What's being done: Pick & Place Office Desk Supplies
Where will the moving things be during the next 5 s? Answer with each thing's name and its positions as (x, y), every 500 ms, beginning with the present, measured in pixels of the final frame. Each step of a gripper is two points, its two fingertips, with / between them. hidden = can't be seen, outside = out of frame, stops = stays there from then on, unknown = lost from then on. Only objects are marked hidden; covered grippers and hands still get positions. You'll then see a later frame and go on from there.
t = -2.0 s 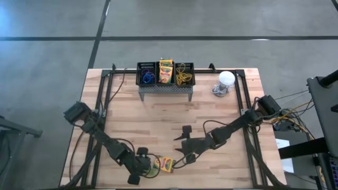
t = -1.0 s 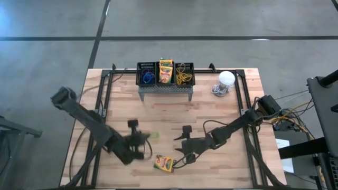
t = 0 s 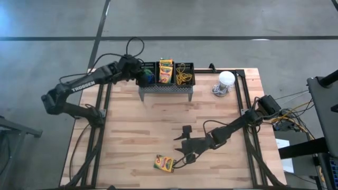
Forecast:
yellow crayon box: (165, 164) (165, 164) (165, 164) (165, 164) (164, 163) (163, 161) (163, 160) (165, 158) (168, 158) (171, 159) (171, 160)
robot's left gripper: (142, 71)/(144, 72) (150, 85)/(152, 89) (150, 146)/(149, 150) (150, 157)/(149, 157) (153, 158)/(153, 158) (154, 157)/(154, 157) (155, 156)/(155, 157) (155, 155)/(155, 155) (159, 150)/(159, 150) (168, 149)/(164, 156) (173, 157)/(165, 165)
robot's right gripper: (175, 149)/(174, 140) (175, 149)/(174, 141) (181, 166)/(177, 159) (177, 172)/(171, 165) (175, 166)/(169, 161) (171, 159)/(166, 154) (172, 161)/(167, 157) (173, 158)/(173, 158) (175, 158)/(175, 158) (174, 158)/(174, 158) (173, 159)/(173, 159)

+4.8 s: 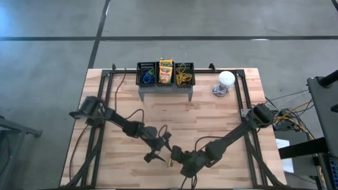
yellow crayon box: (171, 159) (171, 161) (171, 162) (172, 151) (169, 107) (167, 80) (168, 78) (167, 76) (170, 79) (166, 77) (165, 74)
robot's left gripper: (172, 153)/(165, 162) (172, 163)/(164, 168) (171, 163)/(169, 165) (173, 157)/(172, 158) (166, 108)/(166, 109) (164, 74)/(165, 75) (166, 77)/(166, 78) (165, 75)/(165, 77) (167, 79)/(167, 81) (161, 67)/(163, 74) (129, 68)/(132, 71)
robot's right gripper: (173, 159)/(173, 158) (172, 160)/(172, 160) (173, 160)/(173, 160) (176, 157)/(174, 154) (189, 146)/(188, 143) stops

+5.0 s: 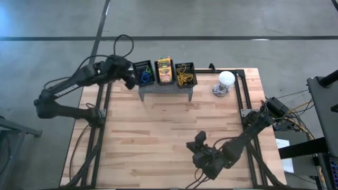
robot's left gripper: (129, 68)/(132, 71) (132, 70)/(133, 70) (136, 68)/(136, 68) (130, 72)/(130, 72) (131, 78)/(131, 78) (128, 77)/(129, 77) (139, 96)/(139, 96) (141, 110)/(141, 110) (145, 110)/(145, 110) (145, 111)/(145, 111) (143, 114)/(143, 114)
robot's right gripper: (187, 145)/(187, 143) (187, 144)/(186, 143) (185, 134)/(186, 133) (201, 84)/(201, 84) (196, 83)/(197, 82) (201, 81)/(201, 81) (209, 111)/(209, 110) (217, 114)/(217, 114) (214, 117)/(214, 117) (213, 114)/(213, 114) (214, 104)/(214, 104)

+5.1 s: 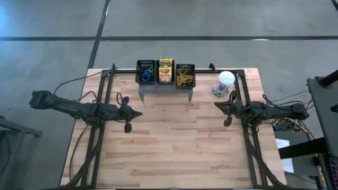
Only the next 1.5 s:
robot's left gripper: (142, 114)/(142, 114) (137, 109)/(137, 109) (134, 109)/(134, 109) (134, 112)/(134, 112)

